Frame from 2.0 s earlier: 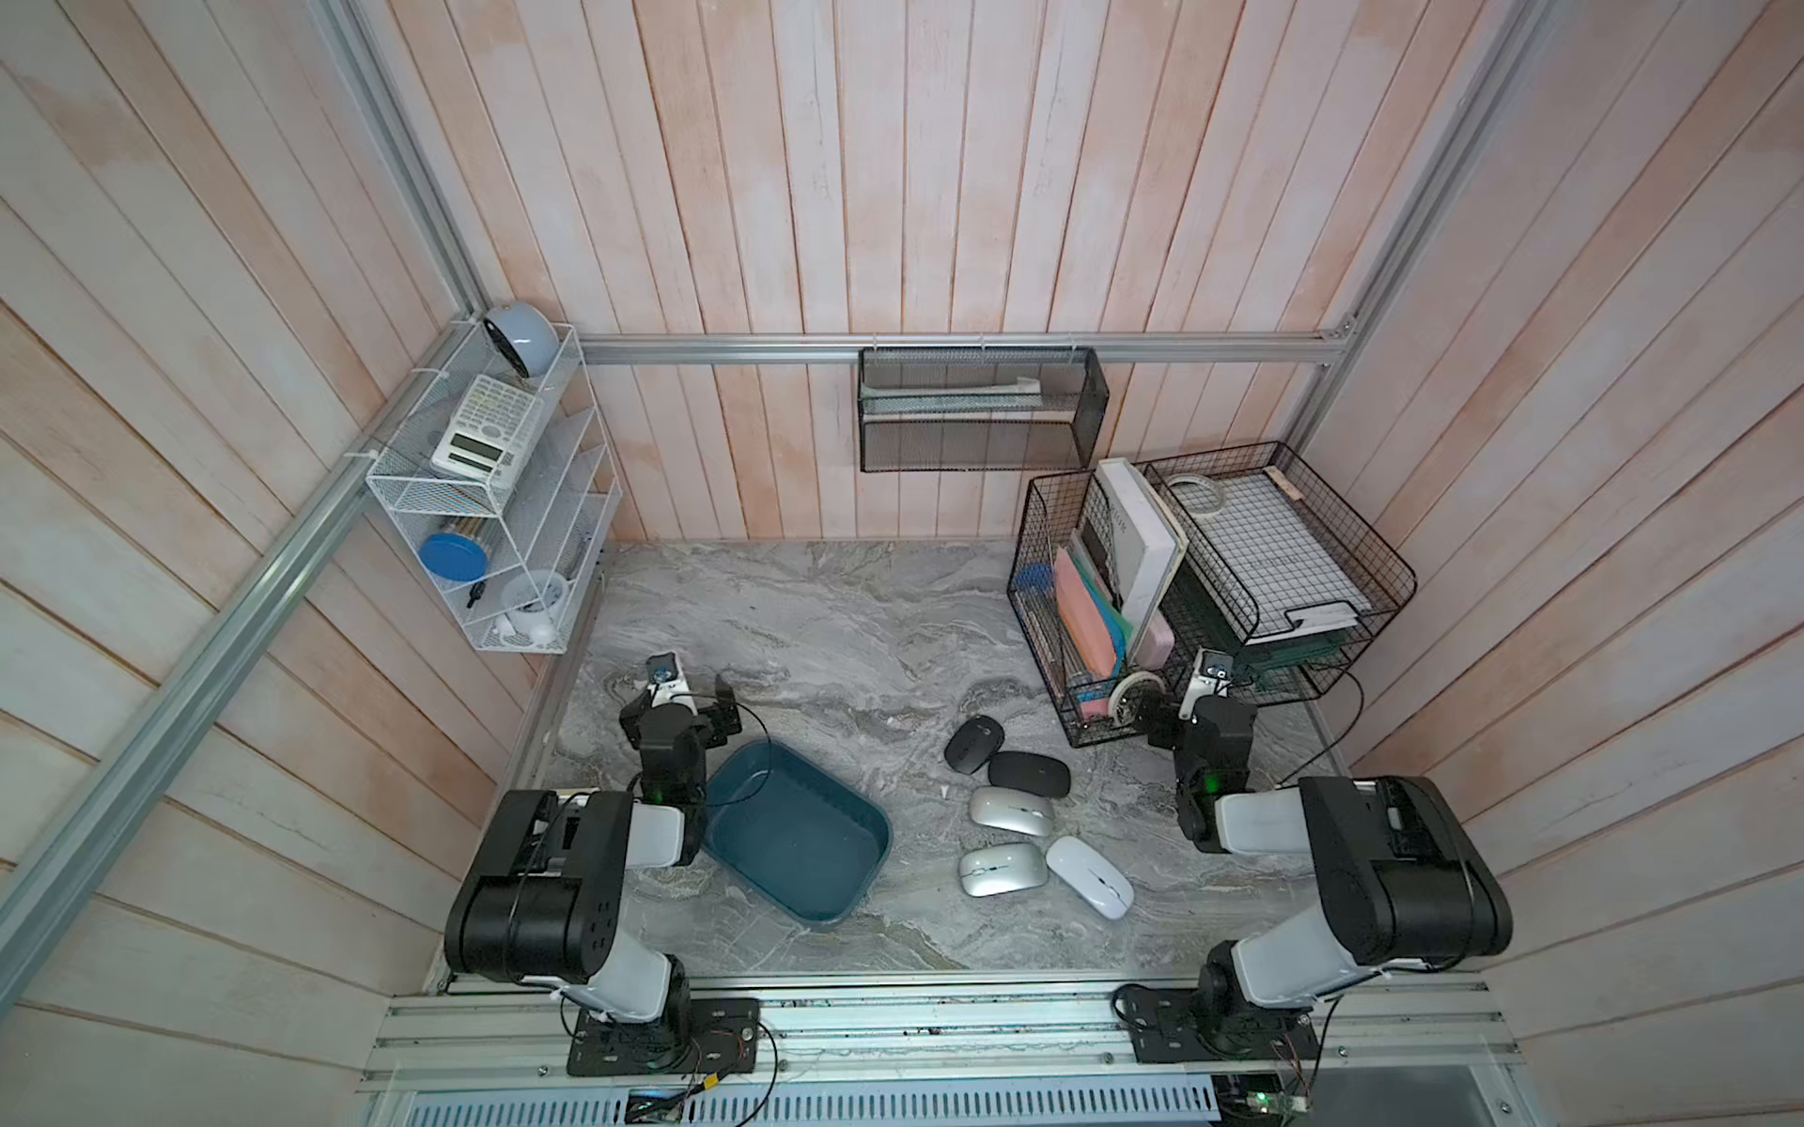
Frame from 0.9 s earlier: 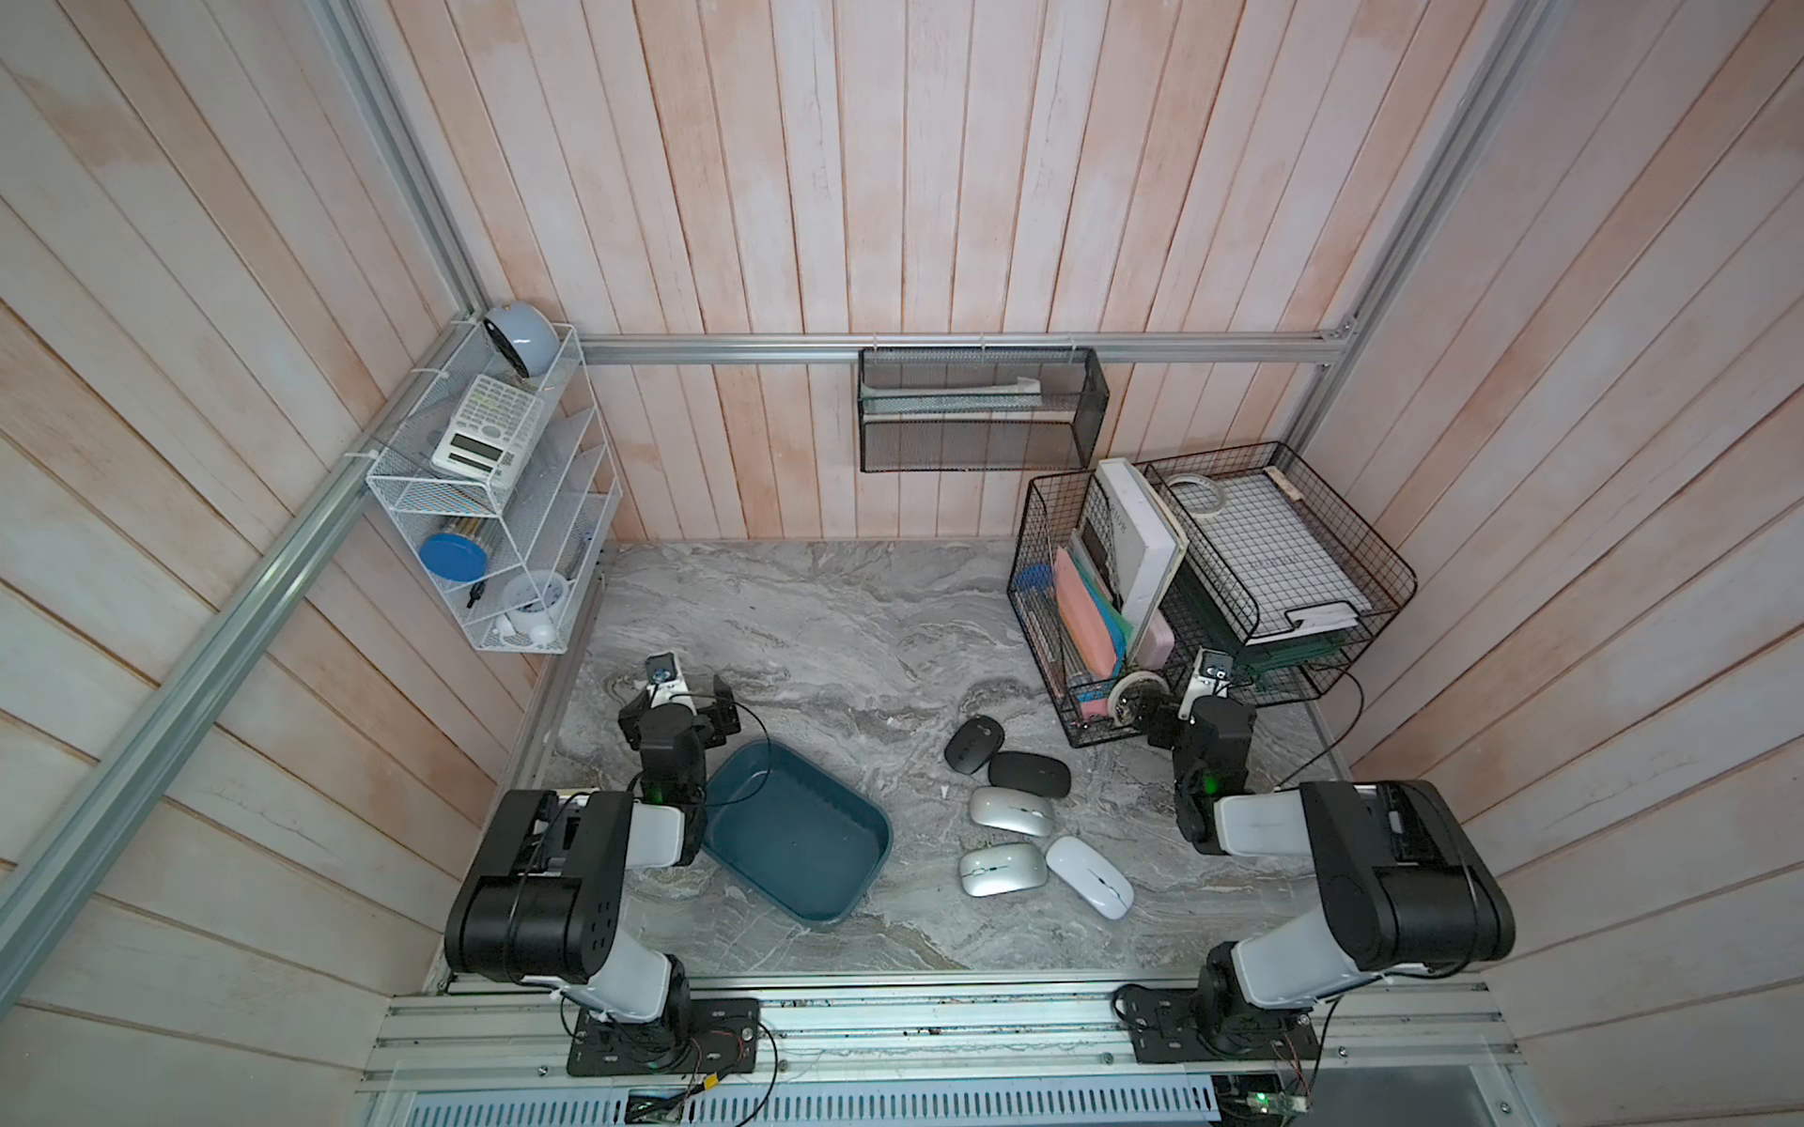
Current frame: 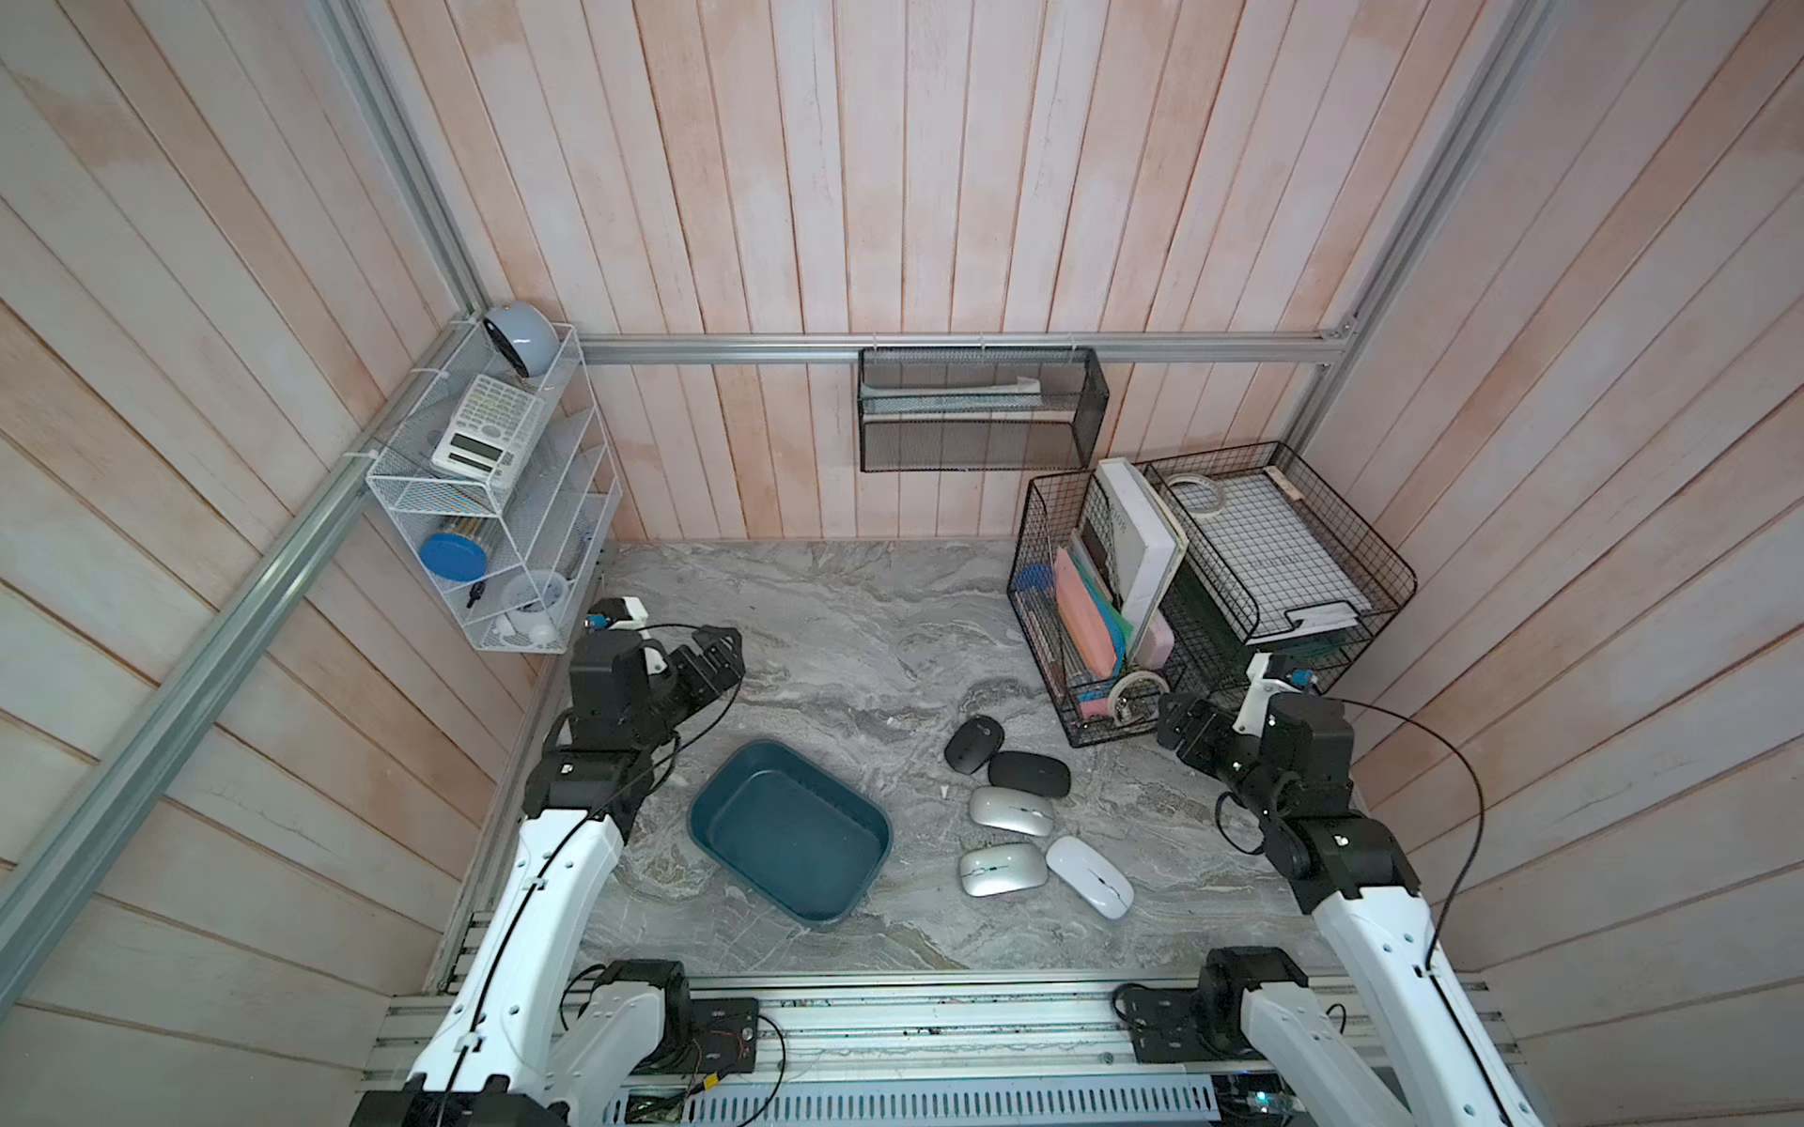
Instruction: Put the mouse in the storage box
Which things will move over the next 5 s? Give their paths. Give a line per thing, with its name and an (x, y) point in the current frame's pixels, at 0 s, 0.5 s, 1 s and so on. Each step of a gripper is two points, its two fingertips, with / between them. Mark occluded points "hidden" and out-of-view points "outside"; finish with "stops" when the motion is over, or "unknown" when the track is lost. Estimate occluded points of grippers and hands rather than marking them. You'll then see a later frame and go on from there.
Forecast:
teal storage box: (792, 831) (792, 831) (792, 808) (793, 785) (798, 764) stops
robot's left gripper: (682, 674)/(737, 635) (722, 753)/(789, 724) (747, 783)/(809, 756) (780, 703)/(835, 682) (815, 692)/(869, 684) (752, 675)/(819, 659) (743, 695)/(811, 679) (744, 702)/(811, 685) stops
robot's right gripper: (1163, 698)/(1216, 725) (1077, 809)/(1129, 832) (1053, 818)/(1113, 826) (1068, 806)/(1130, 809) (1070, 810)/(1133, 814) (1052, 854)/(1119, 847) (1045, 881)/(1113, 868) (1065, 895)/(1132, 892) (1058, 892)/(1124, 885) (1060, 881)/(1106, 878) (1069, 868)/(1115, 866)

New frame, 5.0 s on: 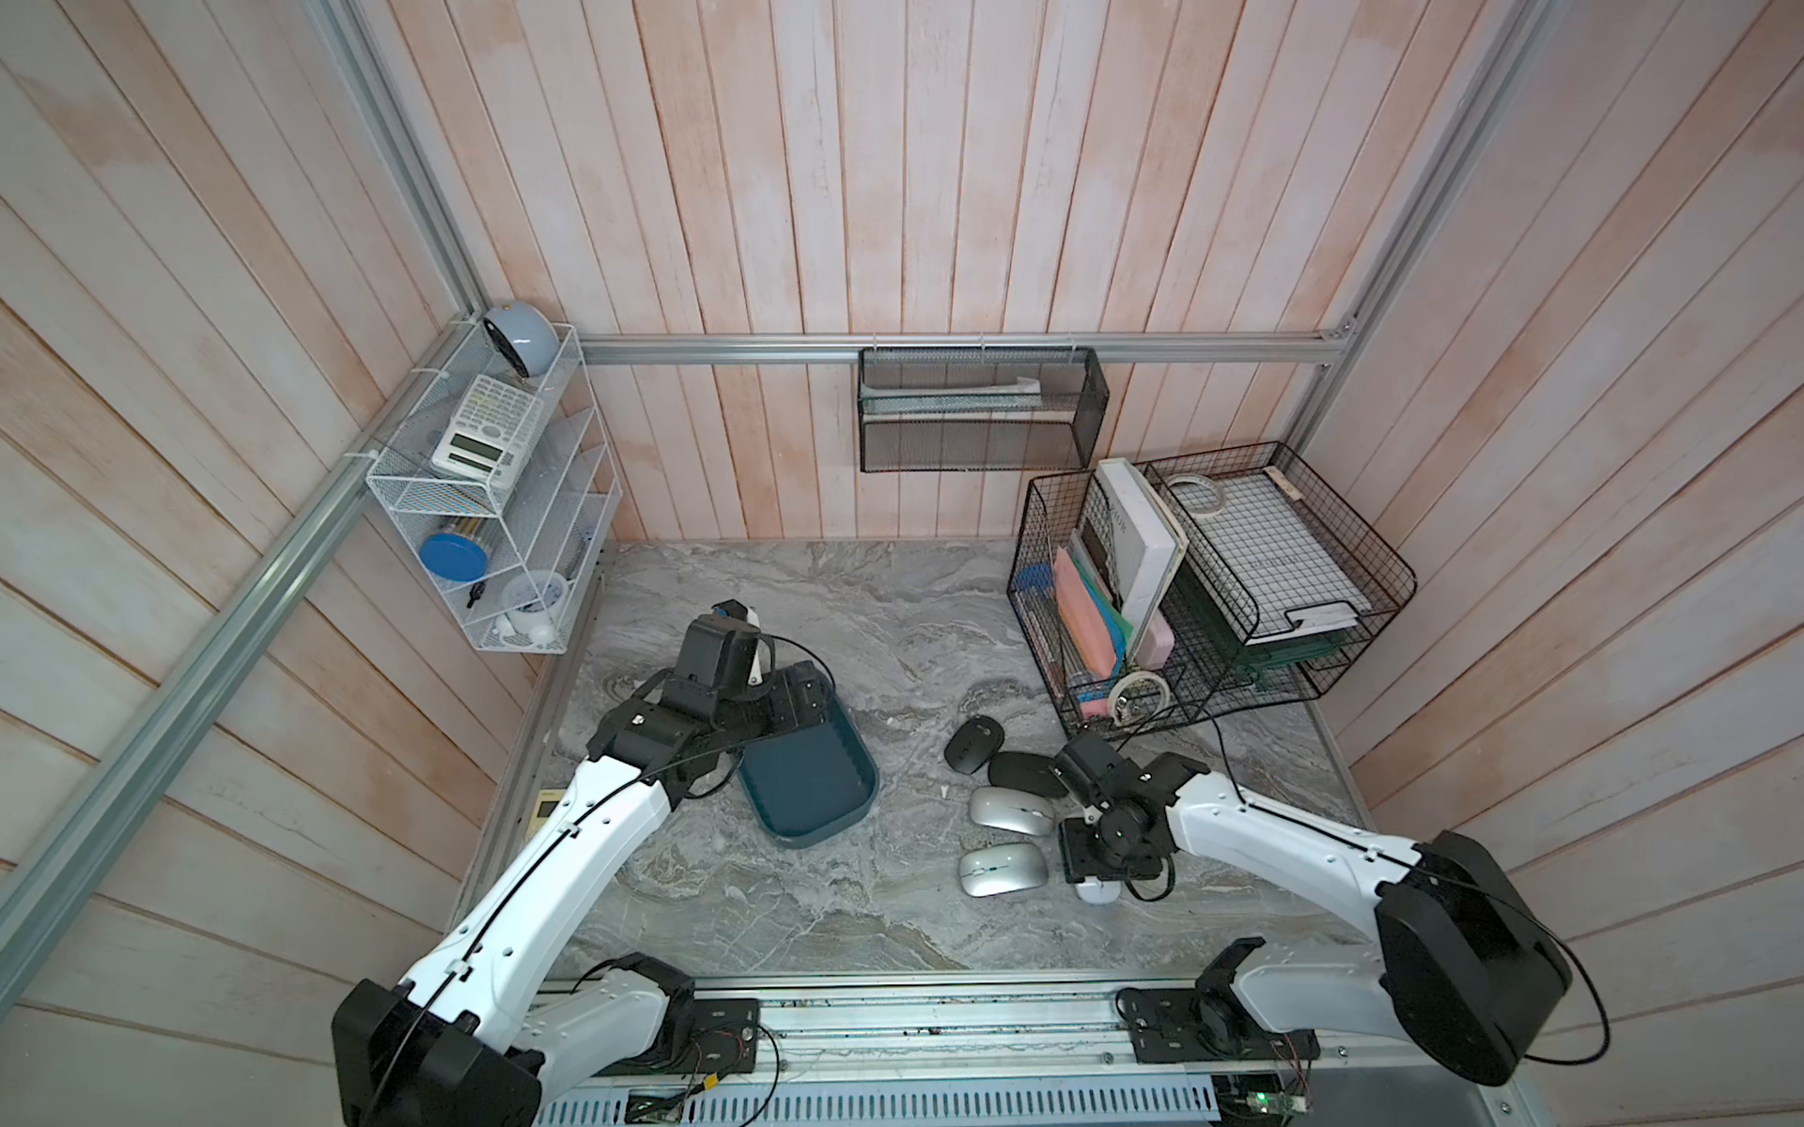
white mouse: (1094, 859) (1082, 789) (1065, 783) (983, 790) (930, 792) (922, 800) (922, 800) (913, 795) (818, 752) (770, 755) (739, 770)
robot's left gripper: (755, 706)/(825, 688) (818, 709)/(870, 692) (856, 729)/(896, 717) (873, 750)/(912, 748) (885, 774)/(921, 776) (911, 789)/(926, 791) (910, 789)/(925, 790) (891, 780)/(905, 780) (797, 748)/(812, 741) (769, 760)/(785, 751) (727, 781)/(745, 771)
robot's right gripper: (1069, 868)/(1115, 866) (1057, 806)/(1100, 795) (1043, 814)/(1075, 781) (970, 842)/(987, 792) (926, 827)/(937, 774) (924, 832)/(933, 778) (923, 833)/(935, 769) (924, 826)/(944, 744) stops

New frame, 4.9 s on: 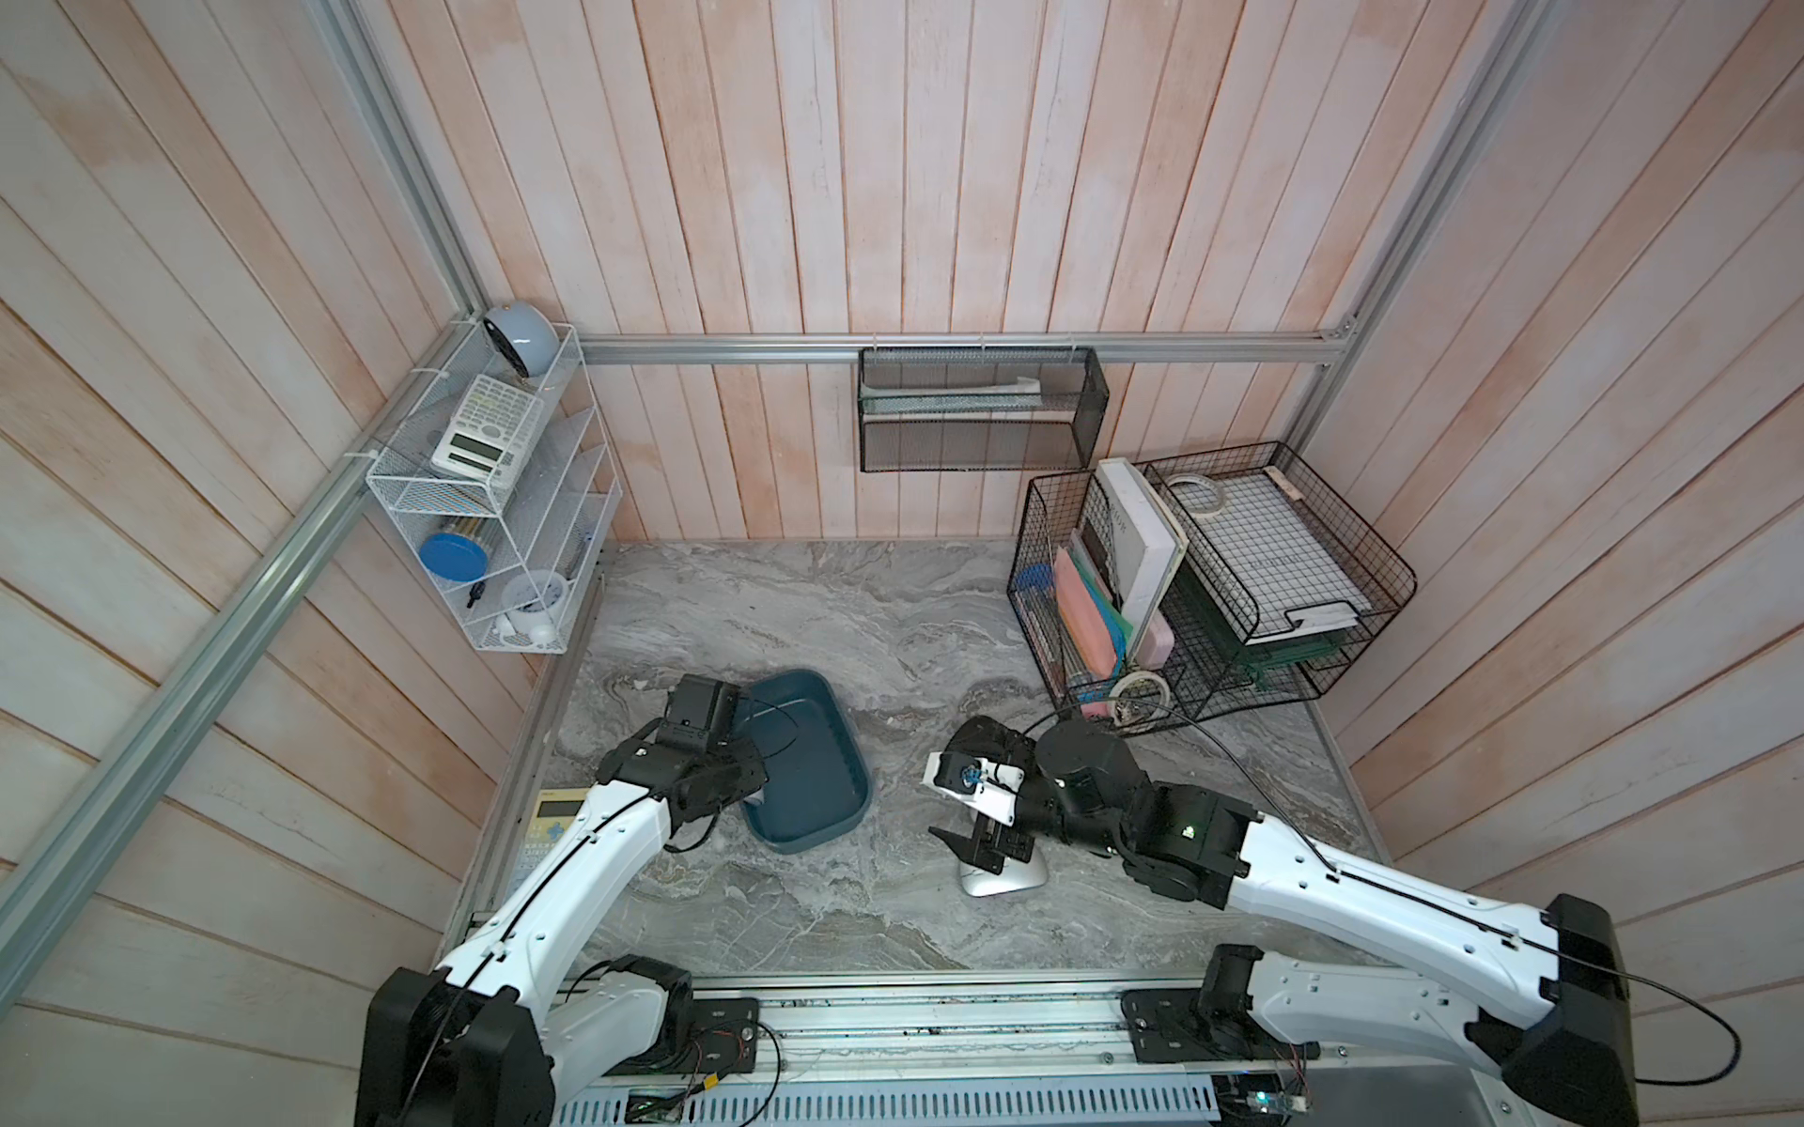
white mouse: (739, 772) (739, 758) (765, 726) (770, 711) (777, 724) stops
robot's left gripper: (733, 779)/(750, 770) (739, 757)/(756, 748) (773, 712)/(787, 703) (769, 717)/(782, 707) (756, 716)/(778, 700) (744, 717)/(771, 697) (775, 728)/(796, 715) (788, 782)/(803, 774) (778, 776)/(793, 768) (756, 738)/(771, 730) (762, 698)/(780, 688)

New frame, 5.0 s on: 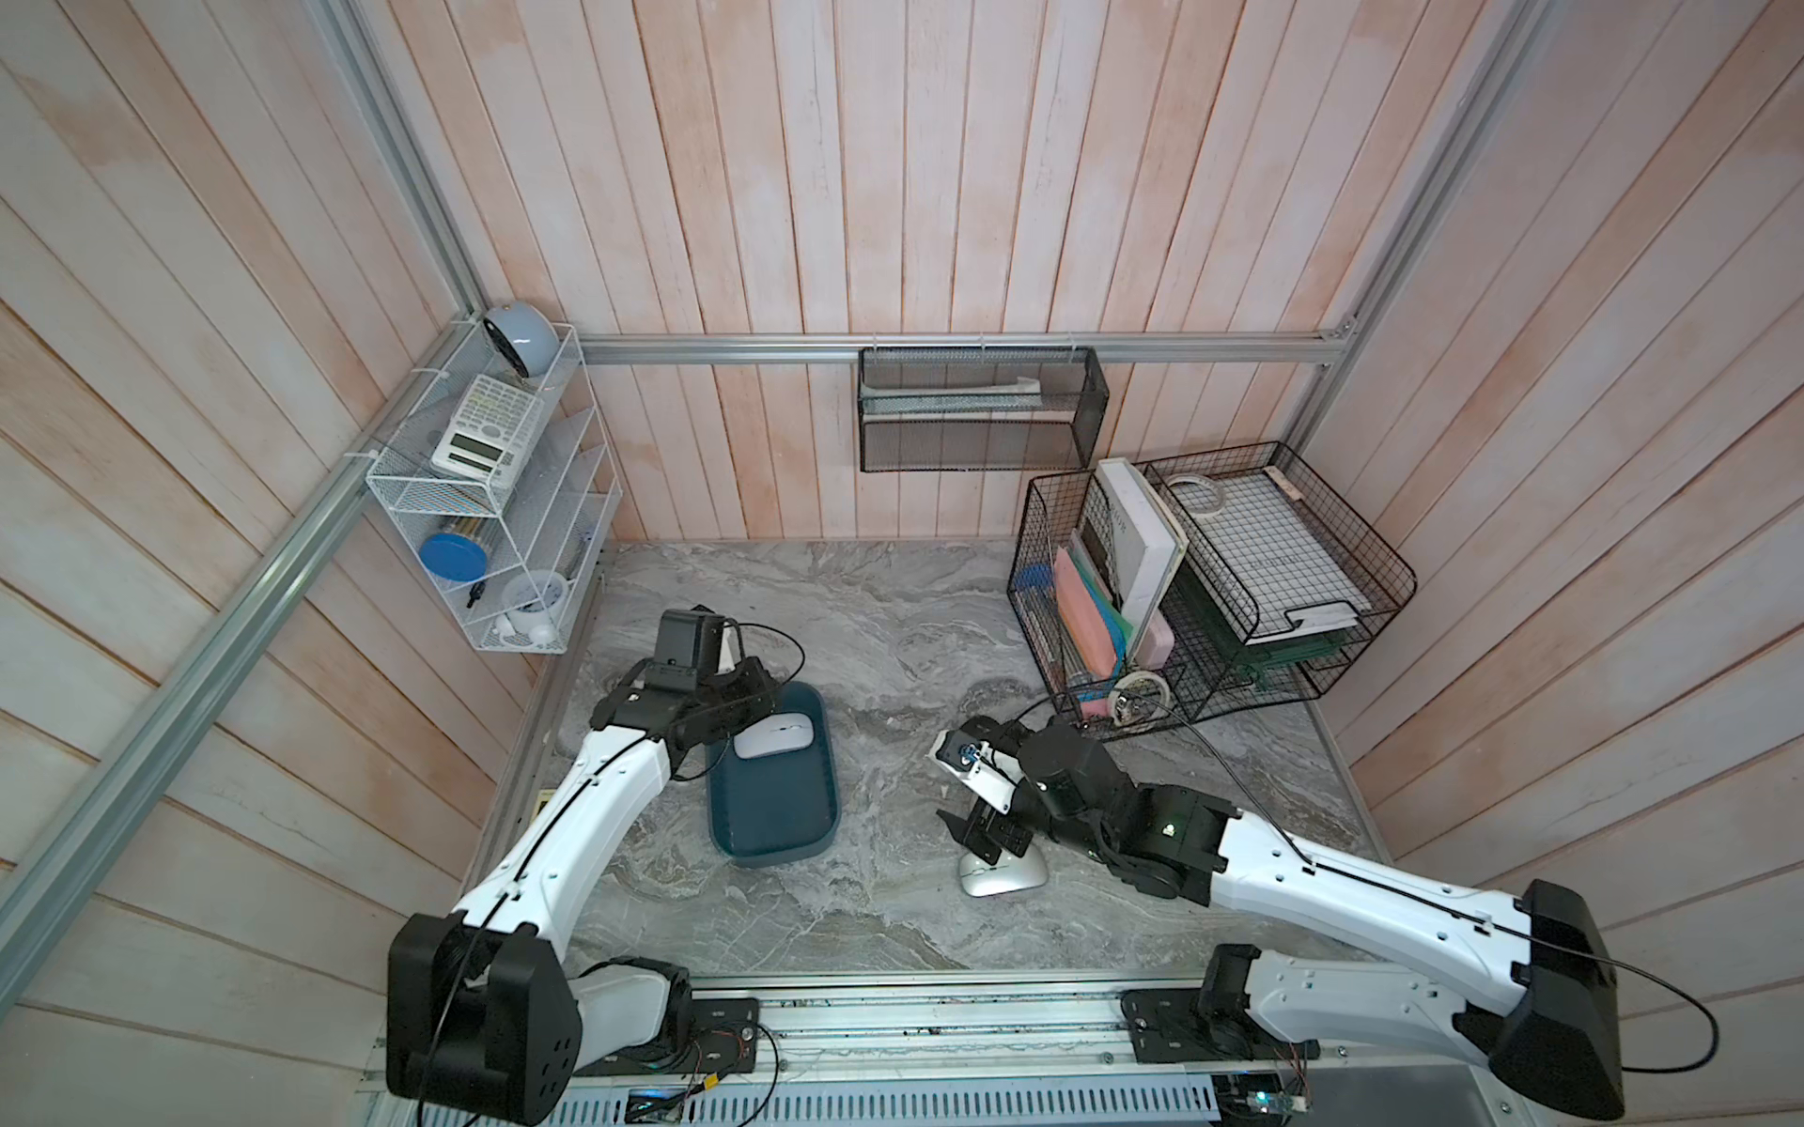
silver mouse: (1001, 868) (1001, 868) (1001, 869) (1005, 878) (1006, 898) (995, 899) (995, 899) (1001, 874) (1004, 823) (989, 806) (987, 806)
robot's left gripper: (763, 698)/(780, 689) (756, 720)/(777, 708) (752, 742)/(774, 730) (750, 745)/(773, 734) (748, 745)/(772, 733) (748, 745)/(772, 733) (748, 745)/(772, 733) (754, 747)/(777, 735) (822, 750)/(842, 739) (908, 783)/(931, 779) (959, 801)/(986, 801)
robot's right gripper: (941, 812)/(977, 740) (992, 795)/(1045, 771) (961, 838)/(1002, 823) (962, 861)/(1004, 845) (972, 909)/(1017, 880) (982, 932)/(1028, 892) (982, 927)/(1017, 892) (983, 892)/(1018, 858) (991, 835)/(1027, 800) (976, 829)/(1008, 789) (973, 834)/(1004, 792)

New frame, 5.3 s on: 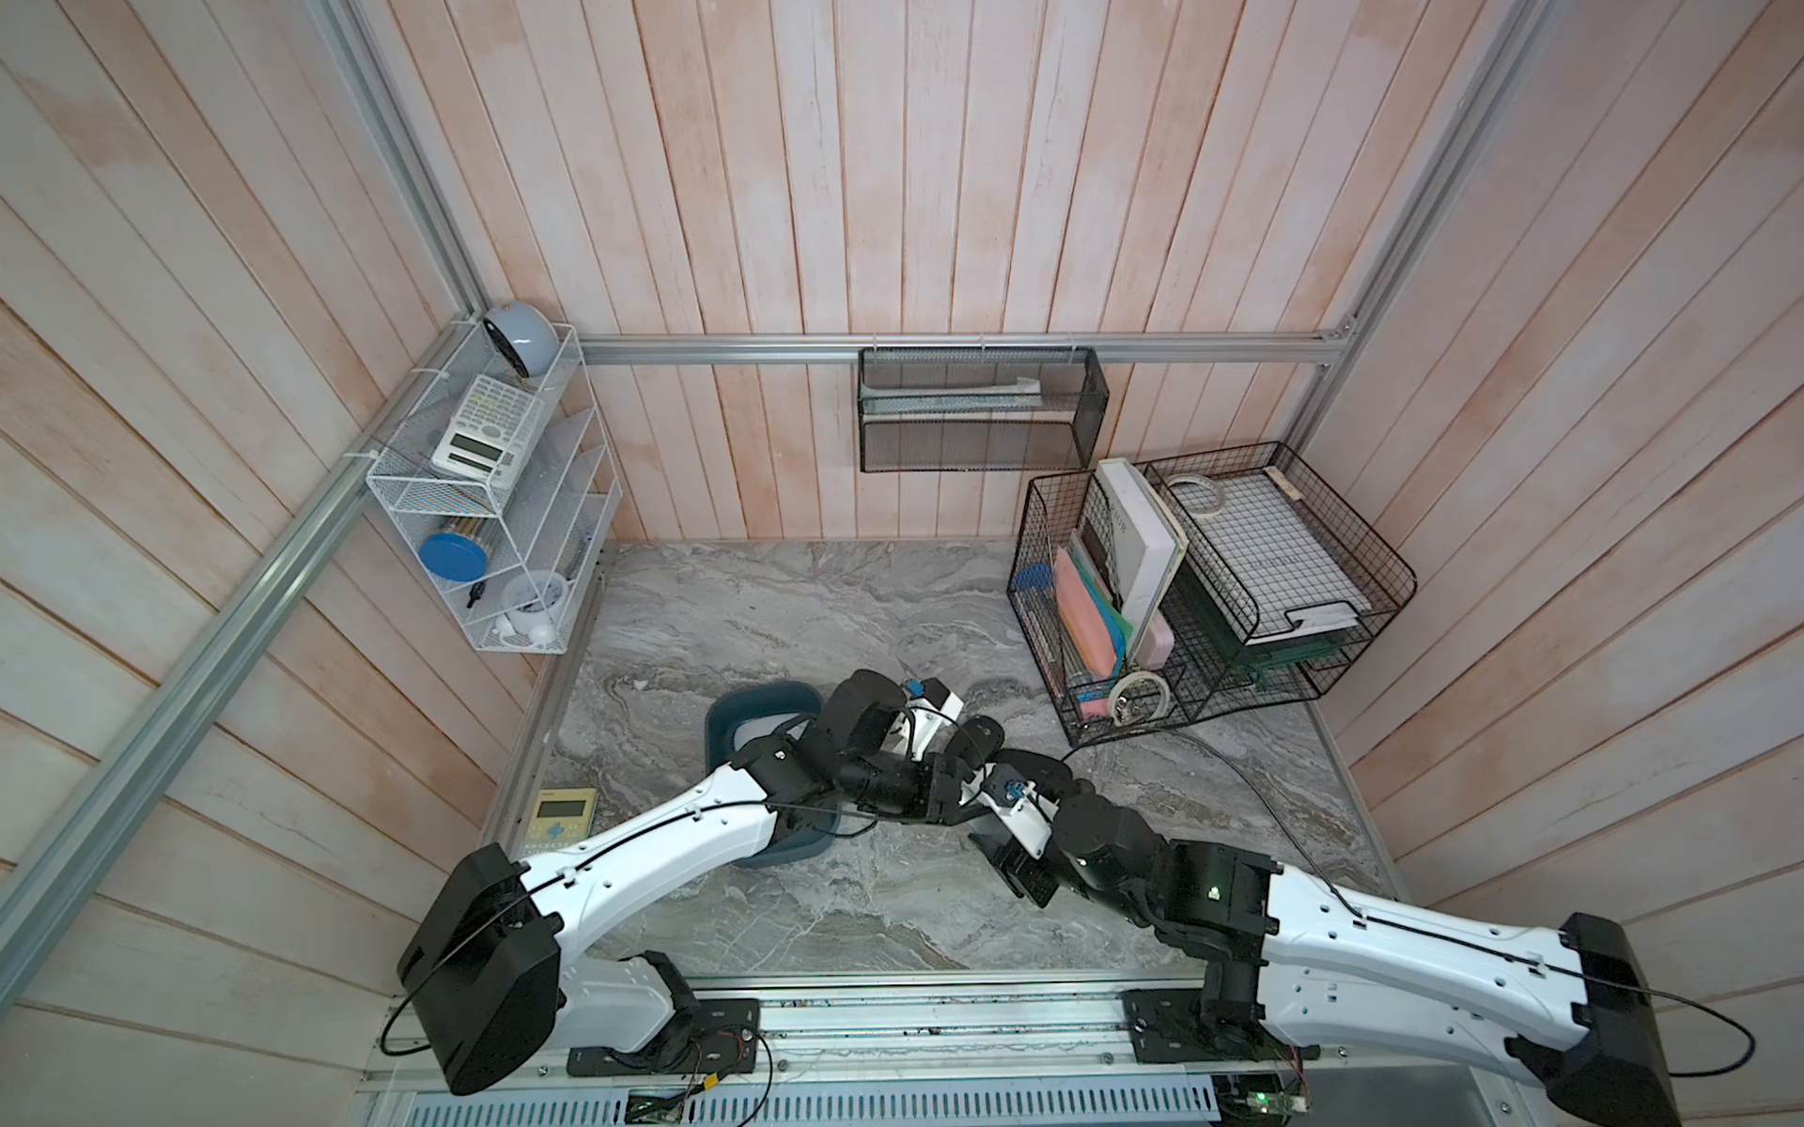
silver mouse: (987, 806) (982, 801) (976, 795) (894, 747) (845, 744) (800, 750) (772, 757) (764, 758) (758, 755) (769, 758) (774, 764)
robot's left gripper: (971, 805)/(997, 805) (981, 809)/(997, 810) (977, 803)/(993, 802) (910, 748)/(924, 744) (849, 740)/(864, 734) (791, 747)/(808, 739) (776, 758)/(793, 749) (764, 755)/(780, 746) (762, 745)/(777, 735) (778, 741)/(793, 731) (748, 778)/(789, 752)

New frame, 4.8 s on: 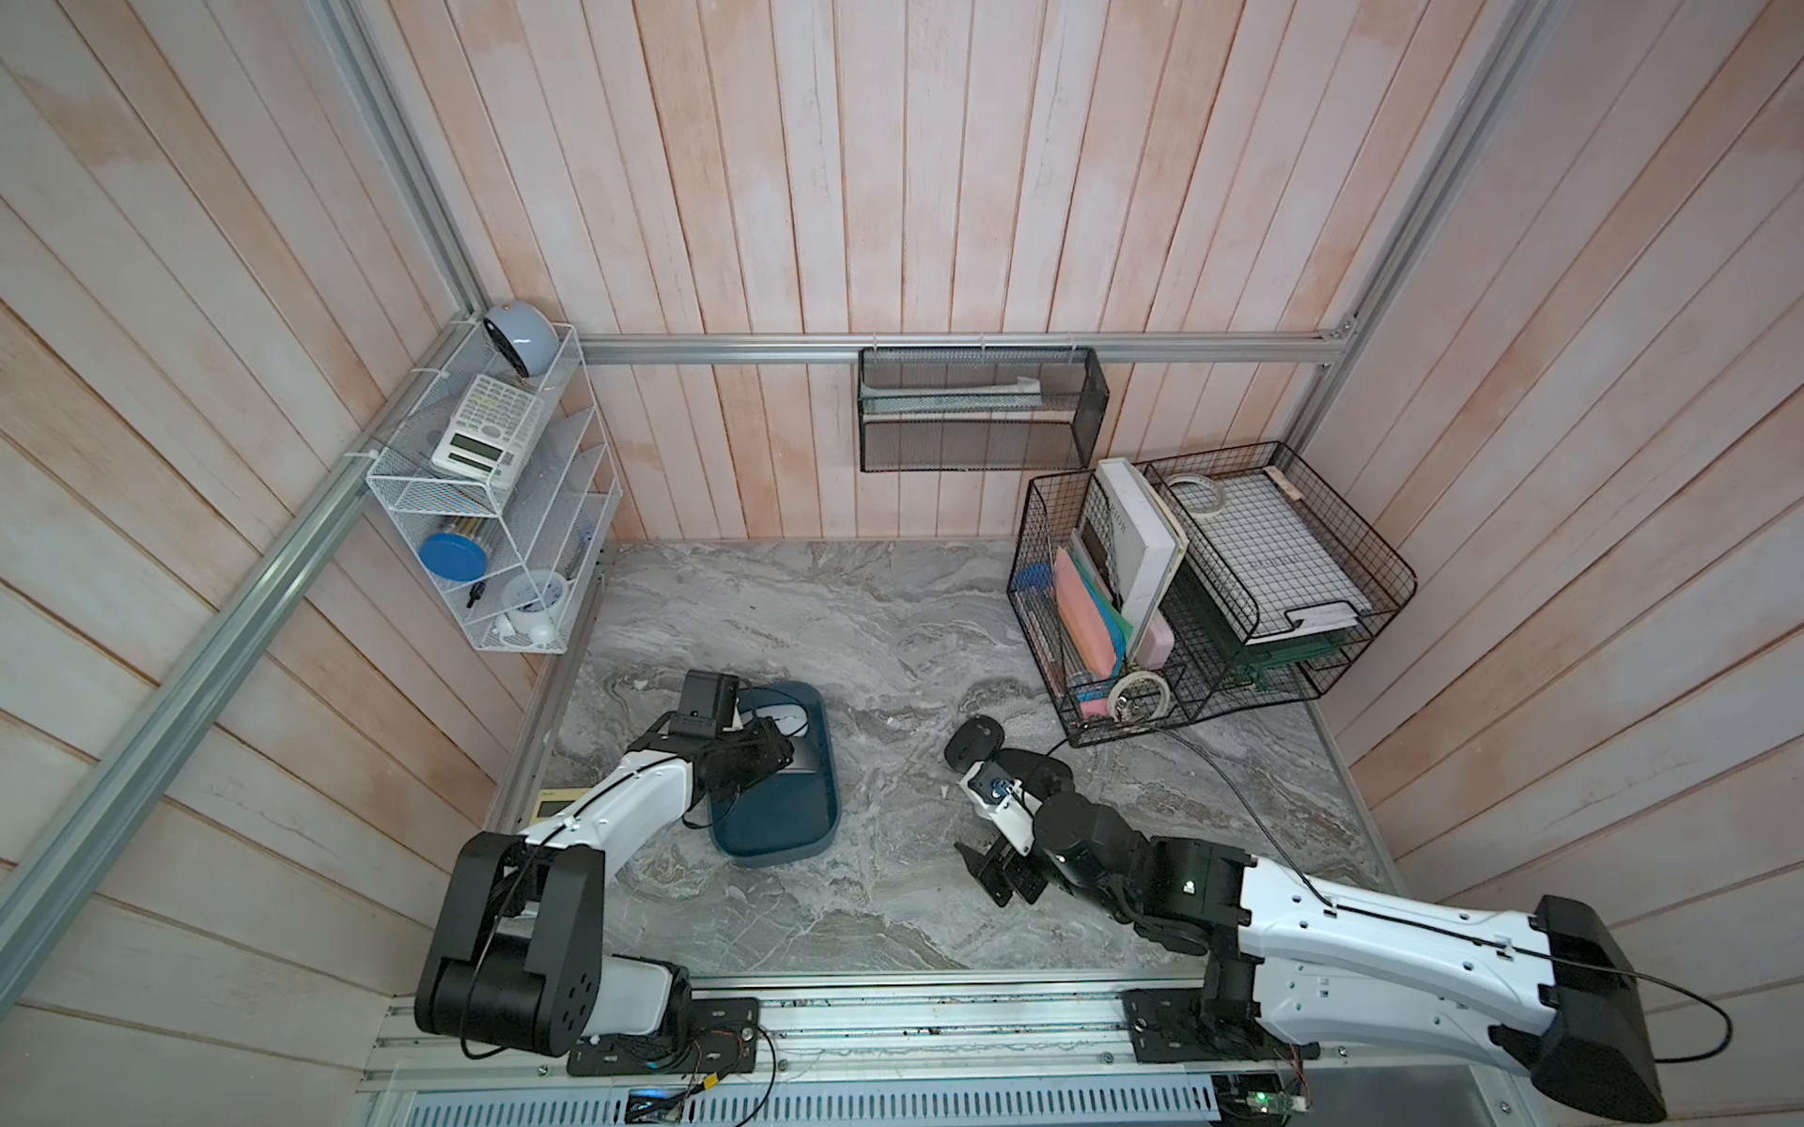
robot's right gripper: (958, 845)/(1006, 783) (958, 845)/(1006, 783) (962, 836)/(1013, 777) (1001, 789)/(1062, 756) (1001, 792)/(1058, 772) (985, 799)/(1038, 781) (975, 807)/(1025, 789) (979, 844)/(1027, 821) (993, 860)/(1039, 832) (992, 850)/(1027, 827) (988, 828)/(1022, 802)

